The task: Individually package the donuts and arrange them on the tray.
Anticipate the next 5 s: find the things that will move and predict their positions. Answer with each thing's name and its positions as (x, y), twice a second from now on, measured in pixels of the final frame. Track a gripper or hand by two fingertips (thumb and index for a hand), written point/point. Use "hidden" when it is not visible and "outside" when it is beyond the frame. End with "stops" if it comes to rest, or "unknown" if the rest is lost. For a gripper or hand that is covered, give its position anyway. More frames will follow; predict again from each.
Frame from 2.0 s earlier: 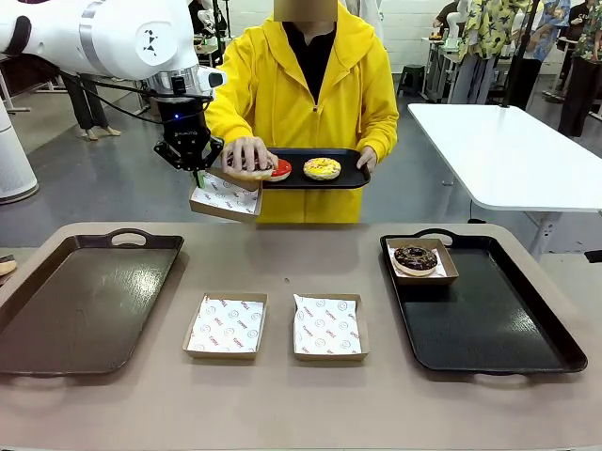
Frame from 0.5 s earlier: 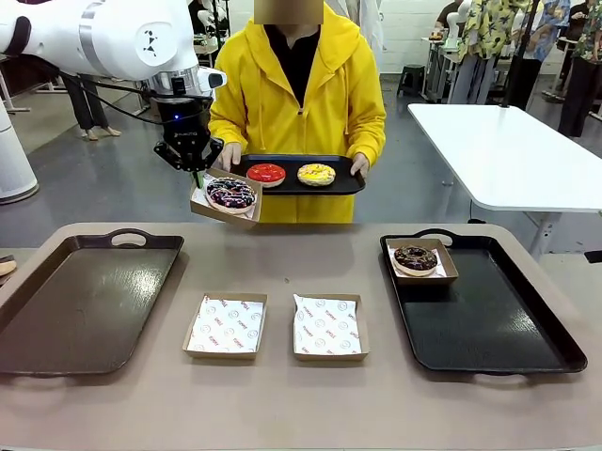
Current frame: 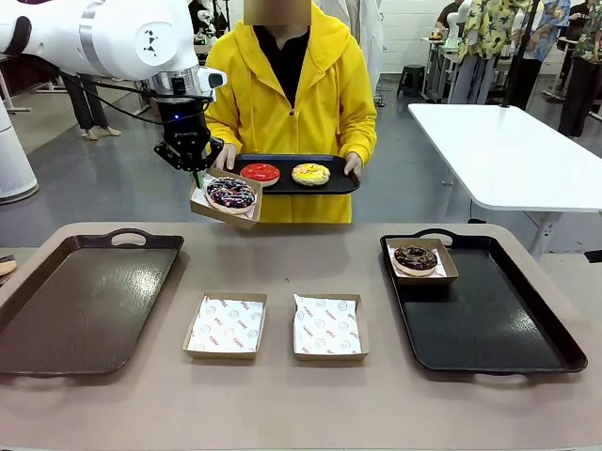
chocolate donut with colorful sprinkles: (230, 195) (198, 183) (127, 207) (127, 206) (128, 205) (127, 205) (124, 206) (89, 227) (97, 249) (98, 247) (108, 246)
yellow frosted donut: (310, 175) (309, 173) (320, 172) (322, 172) (324, 173) (326, 173) (326, 173) (324, 173) stops
red frosted donut: (260, 175) (259, 174) (268, 172) (270, 172) (272, 172) (274, 172) (275, 172) (273, 172) stops
paper-lined cardboard box: (227, 198) (189, 185) (115, 208) (115, 207) (116, 206) (115, 206) (112, 207) (76, 226) (86, 249) (88, 247) (98, 248)
small black serving tray: (290, 174) (289, 174) (299, 172) (301, 172) (303, 172) (305, 172) (306, 172) (303, 172) stops
hand on the left: (230, 167)/(221, 170) (229, 167)/(220, 168) (239, 165)/(229, 169) (241, 165)/(232, 169) (243, 165)/(234, 168) (245, 164)/(235, 168) (245, 164)/(236, 168) (244, 164)/(234, 168) stops
hand on the right: (345, 173)/(356, 179) (345, 172)/(356, 178) (357, 171)/(366, 177) (359, 171)/(368, 177) (362, 171)/(370, 177) (363, 171)/(372, 177) (363, 171)/(372, 177) (359, 172)/(370, 177) stops
robot's left gripper: (199, 186)/(199, 186) (171, 172)/(170, 172) (95, 193)/(95, 193) (90, 197)/(90, 197) (96, 191)/(95, 191) (94, 193)/(94, 193) (91, 194)/(91, 194) (58, 212)/(58, 212) (66, 235)/(65, 235) (66, 234)/(65, 234) (72, 239)/(71, 239)
robot's right gripper: (590, 259)/outside (559, 226)/(558, 184) (459, 240)/(427, 212) (414, 267)/(377, 248) (414, 267)/(377, 248) (413, 267)/(377, 248) (413, 268)/(376, 249) (403, 287)/(359, 275) (397, 312)/(352, 306) (401, 308)/(356, 301) (398, 316)/(351, 311)

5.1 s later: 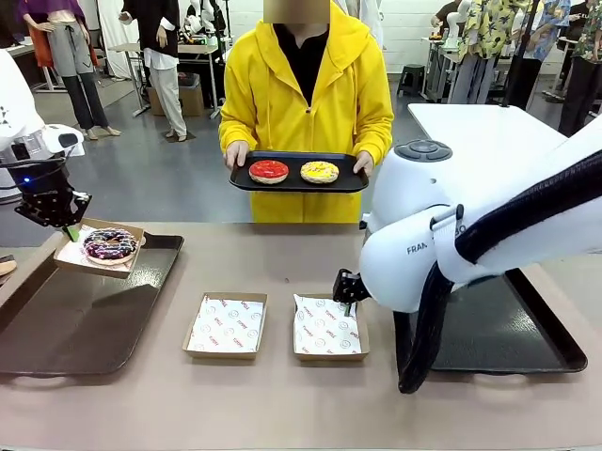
chocolate donut with colorful sprinkles: (110, 246) (120, 250) (133, 253) (138, 253) (143, 254) stops
paper-lined cardboard box: (100, 248) (110, 251) (123, 255) (129, 255) (134, 255) (138, 256) stops
paper-lined cardboard box: (330, 327) (330, 327) (330, 327) (330, 327) (330, 327) (330, 327) (333, 326) (333, 326) (326, 288) (319, 230) (309, 215)
hand on the left: (240, 164)/(230, 168) (241, 164)/(231, 168) (242, 164)/(231, 168) (242, 164)/(231, 168) (243, 163)/(231, 167) (245, 163)/(232, 166) (246, 163)/(233, 166) (247, 162)/(234, 165) (244, 160)/(231, 164) (258, 147)/(247, 161) (328, 150)/(320, 164)
robot's left gripper: (74, 239)/(73, 239) (84, 242)/(84, 242) (99, 245)/(98, 245) (106, 245)/(105, 245) (111, 244)/(111, 244) (132, 239)/(101, 238) (130, 240)/(104, 240) (135, 236)/(96, 235) (115, 223)/(76, 230) (25, 196)/outside outside
robot's right gripper: (395, 318)/(348, 313) (389, 328)/(342, 324) (391, 332)/(343, 329) (392, 333)/(344, 330) (390, 336)/(344, 333) (379, 338)/(350, 336) (365, 338)/(361, 337) (363, 337)/(362, 337) (359, 296)/(358, 296) (351, 232)/(350, 232) (339, 219)/(339, 219)

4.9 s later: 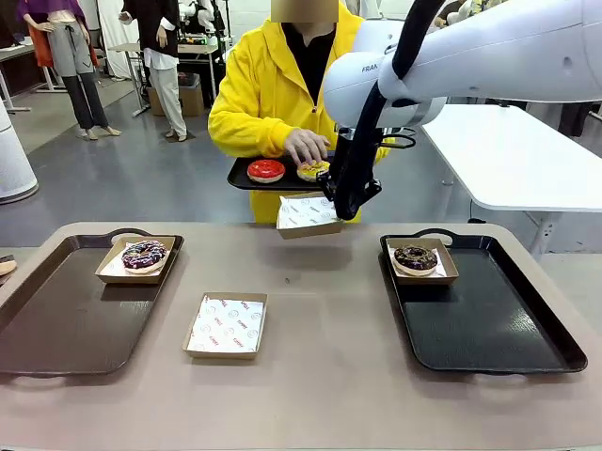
yellow frosted donut: (314, 170) (314, 171) (310, 193) (307, 211) (307, 212) (307, 212) (308, 213) (316, 217) (379, 236) (430, 259) (445, 271)
red frosted donut: (266, 170) (265, 171) (267, 172) (269, 172) (267, 172) (261, 171) (253, 172) (251, 172) (257, 171) (270, 172) (275, 170)
paper-lined cardboard box: (309, 215) (308, 213) (307, 213) (307, 214) (307, 215) (307, 215) (309, 216) (319, 219) (384, 238) (437, 259) (455, 271)
small black serving tray: (297, 170) (296, 171) (299, 172) (302, 172) (299, 172) (292, 172) (284, 173) (282, 173) (288, 172) (300, 172) (305, 171)
hand on the left: (327, 147)/(319, 161) (329, 162)/(324, 175) (327, 189)/(318, 199) (323, 208)/(312, 217) (298, 191)/(287, 203) (230, 163)/(218, 177) (223, 166)/(213, 172) (221, 167)/(212, 172) (227, 166)/(218, 171) (239, 165)/(231, 170) (245, 163)/(235, 168)
hand on the right: (356, 169)/(365, 174) (356, 169)/(365, 174) (359, 170)/(368, 174) (361, 170)/(369, 174) (358, 170)/(367, 174) (351, 170)/(360, 175) (343, 171)/(352, 176) (340, 171)/(350, 176) (346, 172)/(356, 177) (358, 172)/(368, 177) (362, 171)/(372, 177)
robot's left gripper: outside outside outside outside outside outside outside outside (20, 216)/(2, 255) (119, 249)/(83, 272) (174, 279)/(132, 284)
robot's right gripper: (341, 220)/(340, 220) (337, 217)/(336, 217) (336, 218)/(335, 218) (336, 218)/(335, 218) (336, 218)/(335, 218) (336, 218)/(335, 218) (336, 218)/(335, 218) (343, 218)/(342, 218) (418, 239)/(417, 238) (475, 266)/(474, 266) (488, 277)/(487, 276)

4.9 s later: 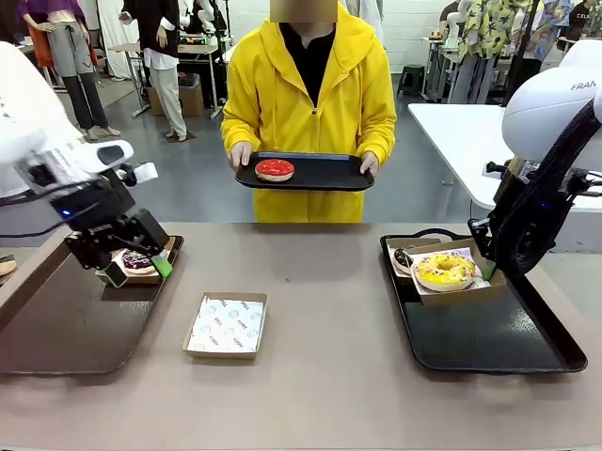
yellow frosted donut: (445, 272) (444, 271) (444, 270) (443, 269) (451, 291) (455, 304) (448, 305) (444, 308) (444, 311) (447, 317) (448, 319)
paper-lined cardboard box: (455, 272) (454, 271) (453, 270) (452, 269) (459, 291) (461, 304) (454, 305) (450, 308) (450, 310) (453, 317) (455, 320)
robot's left gripper: (167, 275)/(125, 283) (203, 289)/(160, 291) (204, 288)/(161, 291) (204, 288)/(161, 291) (204, 293)/(158, 291) (209, 302)/(161, 297) (214, 306)/(167, 304) (217, 314)/(172, 311) (217, 317)/(173, 315) (215, 322)/(184, 320) (212, 323)/(192, 322)
robot's right gripper: (489, 278)/(488, 278) (486, 275)/(485, 275) (486, 275)/(486, 275) (487, 275)/(486, 275) (498, 293)/(497, 293) (500, 308)/(499, 308) (491, 307)/(490, 307) (485, 315)/(484, 315) (485, 317)/(484, 316) (494, 317)/(478, 315) (500, 317)/(469, 313)

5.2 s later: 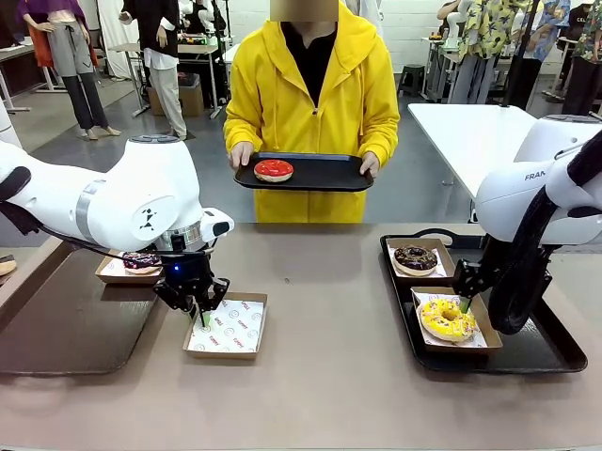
red frosted donut: (274, 170) (274, 169) (272, 168) (271, 167) (272, 167) (275, 167) (277, 176) (279, 191) (281, 207) (277, 213) (271, 213)
paper-lined cardboard box: (226, 325) (229, 325) (237, 297) (252, 248) (266, 219) (273, 211) (273, 209) (273, 211) (274, 212) (270, 212) (264, 211)
small black serving tray: (304, 171) (304, 171) (302, 170) (301, 169) (301, 169) (304, 169) (305, 170) (304, 171) (303, 171) (296, 172) (284, 174)
hand on the left: (245, 163)/(235, 168) (245, 163)/(235, 168) (246, 155)/(236, 163) (248, 145)/(237, 155) (278, 151)/(270, 160) (293, 165)/(287, 173) (295, 167)/(288, 172) (289, 164)/(282, 172) (283, 162)/(276, 171) (261, 161)/(254, 171) (230, 161)/(222, 171)
hand on the right: (361, 173)/(372, 178) (361, 172)/(372, 177) (359, 171)/(370, 175) (358, 170)/(368, 175) (359, 169)/(369, 174) (360, 169)/(372, 174) (361, 170)/(372, 175) (360, 171)/(370, 175) (360, 171)/(369, 175) (352, 172)/(362, 176) (339, 173)/(350, 177)
robot's left gripper: (208, 323)/(196, 323) (203, 321)/(202, 321) (201, 297)/(201, 297) (216, 236)/(215, 236) (238, 212)/(238, 212) (246, 203)/(245, 203) stops
robot's right gripper: (506, 317)/(465, 312) (514, 312)/(463, 305) (541, 290)/(500, 267) outside outside outside stops

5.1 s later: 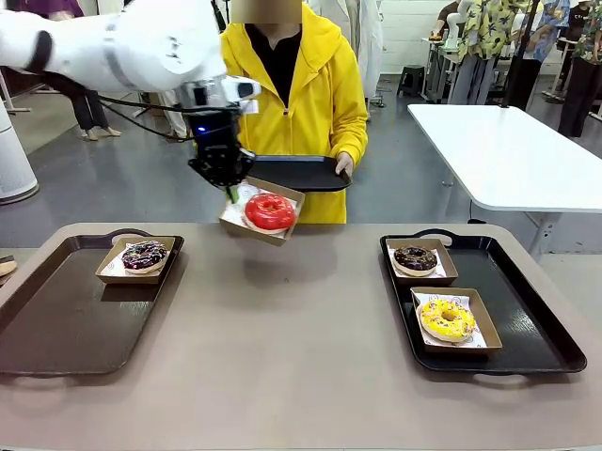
red frosted donut: (270, 213) (180, 238) (102, 261) (101, 265) (97, 270) (89, 295) (93, 308) (96, 320) stops
paper-lined cardboard box: (262, 210) (170, 234) (89, 257) (89, 260) (85, 265) (78, 288) (81, 303) (84, 317) stops
small black serving tray: (281, 174) (290, 173) (305, 171) (359, 155) (393, 142) (421, 138) (456, 146) (492, 154) (507, 168) (513, 171) (513, 171)
hand on the left: (224, 162)/(215, 171) (231, 166)/(224, 175) (243, 171)/(238, 180) (311, 159)/(307, 168) (362, 150)/(360, 156) (414, 152)/(407, 156) (460, 163)/(452, 168) (506, 175)/(498, 180) (522, 186)/(526, 195) (528, 189)/(535, 196) (526, 189)/(532, 196)
hand on the right: (337, 173)/(347, 178) (343, 165)/(353, 171) (352, 155)/(362, 161) (381, 136)/(393, 141) (395, 125)/(409, 129) (402, 121)/(418, 123) (425, 129)/(441, 130) (448, 137)/(464, 136) (475, 149)/(486, 143) (480, 153)/(491, 145) (480, 151)/(489, 147)
robot's left gripper: (232, 202)/(232, 202) (125, 225)/(125, 225) (63, 247)/(62, 247) (61, 251)/(60, 251) (62, 250)/(62, 250) (50, 283)/(50, 283) (51, 299)/(51, 299) (60, 309)/(52, 309) (76, 300)/(36, 300) (75, 296)/(35, 296) (75, 293)/(33, 292)

